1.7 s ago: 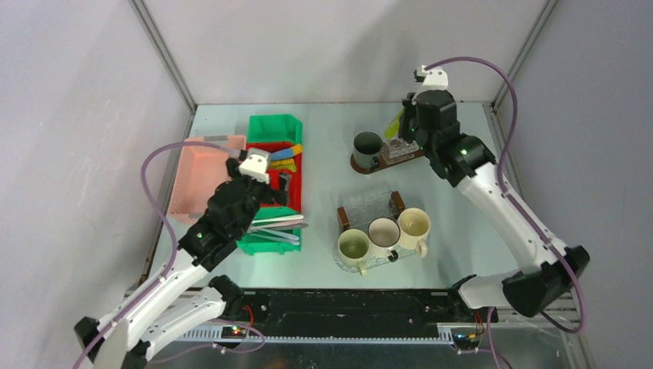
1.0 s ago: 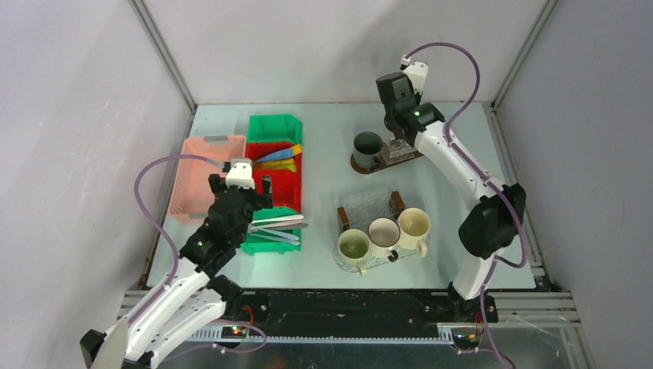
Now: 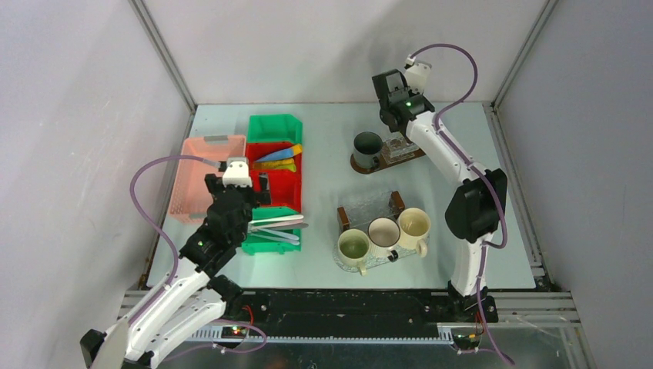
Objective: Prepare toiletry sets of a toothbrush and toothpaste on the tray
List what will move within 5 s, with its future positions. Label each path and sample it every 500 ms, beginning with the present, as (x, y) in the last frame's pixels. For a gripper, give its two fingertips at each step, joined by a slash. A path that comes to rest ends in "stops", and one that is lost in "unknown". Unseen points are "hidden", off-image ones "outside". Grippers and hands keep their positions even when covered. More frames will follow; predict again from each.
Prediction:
robot's left gripper: (229, 178)/(262, 177) (228, 178)/(261, 177) (228, 178)/(261, 177) (229, 178)/(262, 177) (230, 179)/(263, 179) (229, 179)/(262, 179) (228, 179)/(261, 177) (238, 169)/(271, 168) (261, 155)/(289, 144) (267, 164)/(285, 147) (274, 162)/(287, 144)
robot's right gripper: (408, 110)/(408, 110) (408, 108)/(408, 108) (406, 114)/(406, 114) (405, 119)/(405, 119) (406, 121)/(409, 123) (401, 118)/(413, 126) (401, 105)/(427, 118) (419, 129)/(452, 136) (427, 152)/(460, 156) (446, 164)/(481, 170) (450, 166)/(486, 172)

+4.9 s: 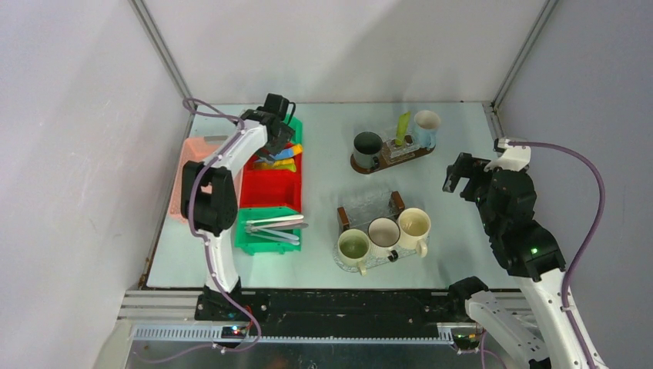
blue toothpaste tube: (274, 156) (273, 157) (271, 155) (267, 157) (266, 164) (271, 146) (288, 138) (301, 140) (312, 142) (322, 136) (361, 122)
robot's left gripper: (273, 160)/(286, 142) (280, 160)/(285, 152) (275, 162)/(279, 156) (269, 157)/(273, 152) (266, 168)/(269, 165) (270, 155)/(274, 153) (285, 151)/(289, 151) (301, 157)/(304, 159) (307, 154)/(310, 157) (306, 149)/(315, 156) (280, 145)/(305, 153)
robot's right gripper: (450, 166)/(486, 172) (451, 166)/(487, 172) (447, 165)/(483, 170) (435, 158)/(470, 160) (407, 152)/(436, 152) (369, 149)/(394, 147) (336, 130)/(357, 128) (316, 119)/(331, 117) (312, 117)/(316, 117) (321, 113)/(321, 113) (365, 100)/(365, 100)

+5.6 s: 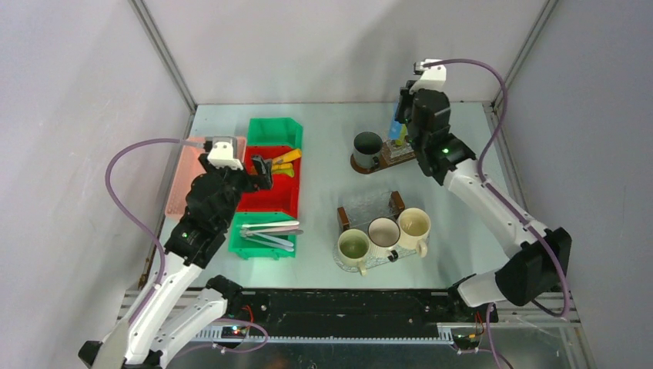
blue toothpaste tube: (397, 118) hidden (394, 112) (394, 114) (394, 117) (394, 120) (393, 123) (392, 128) (391, 132) (391, 133) hidden
robot's left gripper: (237, 158)/(270, 159) (226, 170)/(260, 169) (226, 173)/(259, 170) (223, 173)/(256, 168) (223, 173)/(257, 168) (223, 173)/(257, 168) (222, 173)/(256, 168) (222, 173)/(256, 168) (223, 174)/(257, 170) stops
robot's right gripper: (404, 95)/(404, 95) (402, 97)/(402, 97) (399, 98)/(399, 98) (397, 99)/(397, 99) (396, 103)/(396, 103) (397, 106)/(397, 106) (397, 109)/(397, 109) (396, 115)/(398, 116) (391, 117)/(400, 121) (382, 109)/(400, 117) (393, 92)/(422, 101)

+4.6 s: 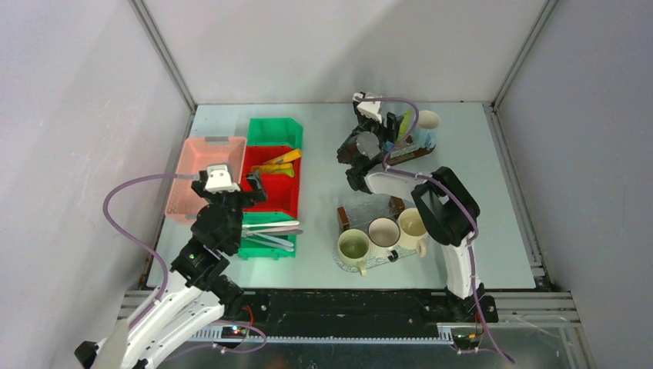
robot's left gripper: (224, 174)/(257, 170) (229, 175)/(263, 172) (245, 172)/(276, 168) (257, 165)/(285, 153) (272, 158)/(294, 143) (282, 162)/(298, 149) (291, 158)/(298, 152) (285, 159)/(287, 157) (276, 163)/(293, 147) (275, 158)/(291, 143) (268, 158)/(288, 142)
robot's right gripper: (383, 106)/(403, 115) (402, 89)/(436, 98) (435, 132)/(467, 143) (444, 156)/(474, 171) (449, 158)/(479, 172) (446, 162)/(477, 176) (445, 162)/(476, 176) stops

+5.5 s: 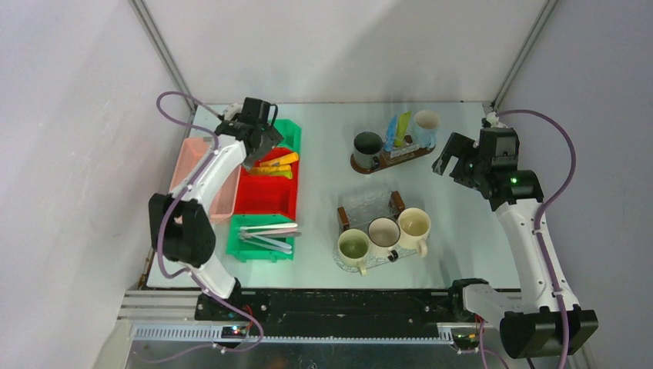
orange toothpaste tube: (280, 161) (280, 161) (291, 159) (303, 167) (296, 174) stops
yellow toothpaste tube: (271, 171) (271, 171) (282, 169) (290, 175) (282, 180) stops
empty green bin: (273, 135) (273, 135) (290, 133) (310, 141) (307, 151) stops
red bin: (267, 182) (267, 182) (276, 181) (281, 185) (269, 189) stops
green toothbrush bin: (261, 237) (261, 237) (260, 233) (248, 231) (225, 230) stops
pale blue toothbrush: (266, 240) (266, 240) (264, 236) (250, 233) (229, 229) stops
white toothbrush: (268, 226) (268, 226) (268, 223) (259, 222) (238, 223) stops
pinkish grey toothbrush: (272, 234) (272, 234) (271, 231) (258, 231) (234, 230) stops
robot's left gripper: (253, 162)/(274, 144) (261, 152)/(279, 135) (278, 150)/(291, 141) (298, 156)/(311, 150) (284, 160)/(304, 157) (253, 163)/(280, 152) (215, 229)/(235, 211) (221, 244)/(230, 232) (228, 234)/(233, 227) stops

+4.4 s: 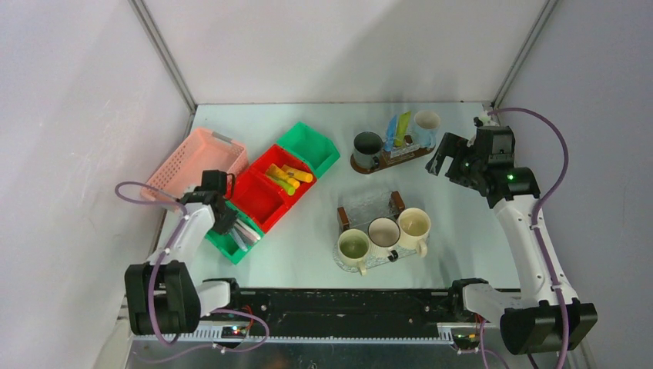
pale blue toothbrush: (229, 230) (228, 229) (222, 232) (217, 225) (227, 195) (250, 162) (295, 146) (334, 147) (349, 153) (356, 157) (357, 157)
robot's left gripper: (227, 230)/(229, 228) (227, 236)/(231, 230) (227, 236)/(228, 235) (219, 228)/(219, 227) (216, 207)/(217, 206) (250, 158)/(251, 157) (300, 148)/(301, 148) (331, 154)/(331, 155) (346, 159)/(347, 160) (351, 162)/(352, 163) (352, 163)/(353, 164)
robot's right gripper: (428, 166)/(458, 176) (427, 166)/(456, 176) (427, 166)/(456, 176) (427, 166)/(456, 176) (427, 164)/(455, 173) (422, 157)/(450, 159) (399, 156)/(426, 145) (378, 139)/(400, 132) (370, 134)/(386, 133) (370, 138)/(377, 137) (372, 139)/(373, 139)

